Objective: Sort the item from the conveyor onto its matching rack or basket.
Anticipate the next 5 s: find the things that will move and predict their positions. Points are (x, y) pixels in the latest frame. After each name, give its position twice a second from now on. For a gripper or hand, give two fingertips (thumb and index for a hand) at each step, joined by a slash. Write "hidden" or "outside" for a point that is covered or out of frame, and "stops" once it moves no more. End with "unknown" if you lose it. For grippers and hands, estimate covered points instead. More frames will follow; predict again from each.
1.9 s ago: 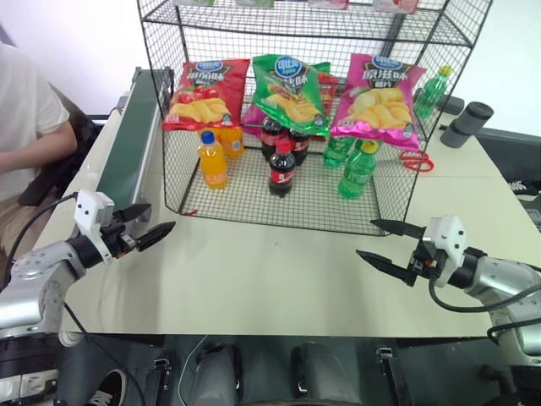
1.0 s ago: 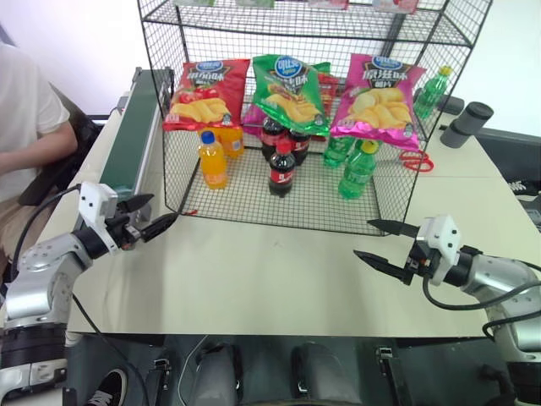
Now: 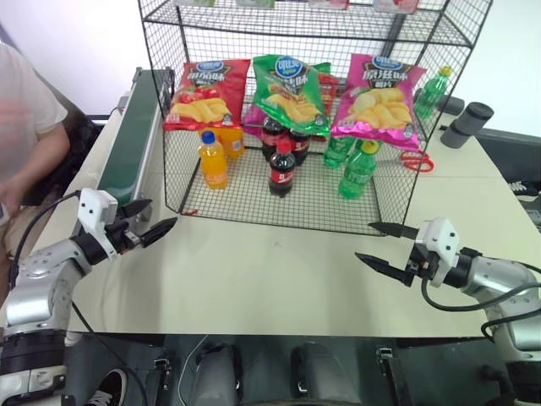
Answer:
green chip bag: (290, 95) (290, 95) (259, 108) (92, 103) (110, 68) (156, 87) (152, 92) (143, 104) (134, 116) (129, 132) (124, 152)
left gripper: (152, 200)/(178, 217) (155, 200)/(181, 217) (162, 199)/(188, 217) (165, 194)/(191, 213) (166, 195)/(192, 214) (168, 198)/(192, 219) (164, 202)/(188, 223) (150, 203)/(177, 224) (116, 206)/(150, 229) (59, 219)/(97, 248) (69, 226)/(99, 257)
right gripper: (368, 224)/(354, 253) (369, 226)/(356, 255) (370, 222)/(357, 252) (367, 222)/(354, 252) (361, 221)/(349, 251) (358, 220)/(347, 250) (352, 221)/(341, 253) (337, 216)/(326, 251) (313, 217)/(304, 255) (277, 220)/(273, 263) (263, 221)/(264, 266)
human hand: outside (254, 69)/(269, 52) (235, 78)/(243, 85) (76, 55)/(86, 59) (98, 36)/(107, 36) (164, 87)/(173, 81) (172, 90)/(180, 82) outside outside outside outside

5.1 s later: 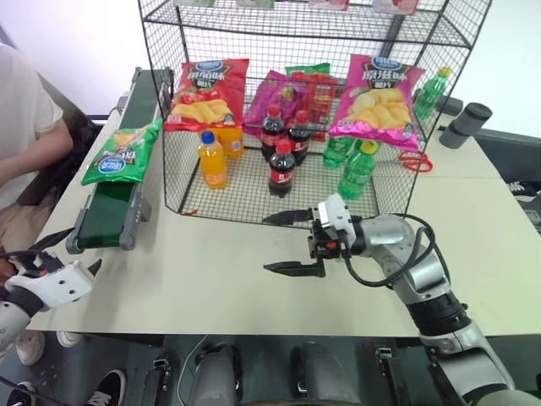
green chip bag: (123, 156) (113, 178) (107, 205) (106, 222) (135, 223) (184, 222) (233, 215) (259, 223) (272, 220) (293, 179) (290, 92)
left gripper: (74, 228)/(101, 259) (79, 228)/(104, 260) (83, 228)/(108, 258) (90, 220)/(108, 252) (132, 237)/(131, 244) (179, 239)/(174, 238) (220, 232)/(213, 226) (244, 237)/(237, 231) (237, 232)/(232, 231) (211, 204)/(221, 234) (213, 174)/(242, 201)
right gripper: (261, 221)/(263, 266) (268, 214)/(262, 250) (268, 214)/(262, 252) (267, 215)/(261, 253) (277, 216)/(271, 254) (294, 221)/(291, 257) (309, 222)/(309, 254) (304, 230)/(301, 259) (299, 241)/(296, 252) (316, 205)/(313, 214) (330, 112)/(324, 122)

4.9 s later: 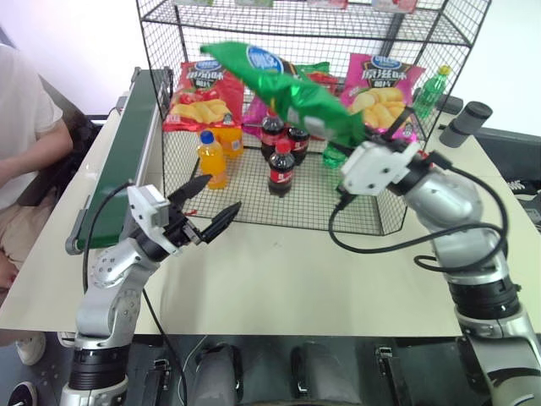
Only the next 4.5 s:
green chip bag: (287, 91) (299, 96) (302, 91) (296, 89) (283, 88) (276, 91) (278, 93) (280, 95) stops
left gripper: (212, 175)/(241, 202) (214, 171)/(245, 195) (219, 172)/(251, 196) (223, 176)/(254, 200) (225, 178)/(255, 202) (227, 179)/(257, 204) (224, 183)/(254, 208) (201, 199)/(230, 221) (179, 214)/(206, 235) (166, 228)/(190, 250)
right gripper: (331, 113)/(325, 124) (325, 108)/(319, 118) (331, 88)/(314, 105) (324, 74)/(296, 104) (292, 78)/(272, 109) (281, 85)/(264, 118) (292, 98)/(275, 130) (314, 156)/(299, 190) (335, 214)/(324, 249) (355, 253)/(347, 289)

